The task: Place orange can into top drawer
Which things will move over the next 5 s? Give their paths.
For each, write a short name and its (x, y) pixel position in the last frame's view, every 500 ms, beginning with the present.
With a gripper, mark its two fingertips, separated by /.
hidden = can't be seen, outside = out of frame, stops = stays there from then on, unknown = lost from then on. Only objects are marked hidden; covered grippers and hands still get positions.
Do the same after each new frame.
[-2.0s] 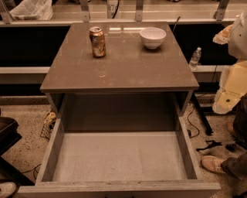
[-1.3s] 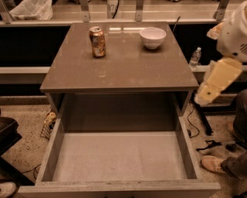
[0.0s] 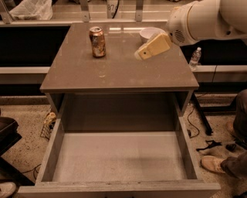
orange can: (98, 42) (98, 42) (98, 42) (98, 42) (98, 42) (98, 42) (98, 42) (98, 41) (99, 41) (100, 35) (110, 29)
robot gripper: (137, 56)/(173, 12) (133, 54)/(170, 11) (117, 49)/(153, 12) (97, 44)/(134, 13) (86, 39)/(124, 17) (82, 41)/(118, 22) (82, 41)/(112, 27) (86, 40)/(108, 30) (89, 38)/(105, 32) (91, 32)/(106, 27) (100, 26)/(117, 20)

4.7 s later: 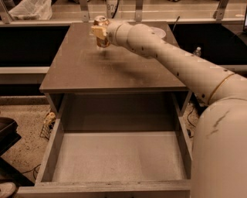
orange can: (102, 32) (114, 27) (119, 36) (120, 52) (121, 68) (132, 85) (132, 95) (124, 107) (111, 123) (101, 133) (99, 135)
robot gripper: (92, 29)/(108, 23) (103, 25)/(121, 19) (107, 35)/(127, 27) (108, 52)/(128, 41) (109, 68)/(129, 56) (120, 85)/(141, 73) (121, 96)/(142, 84) (114, 108)/(133, 95) (102, 127)/(118, 112) (94, 138)/(107, 122) (92, 140)/(105, 124)

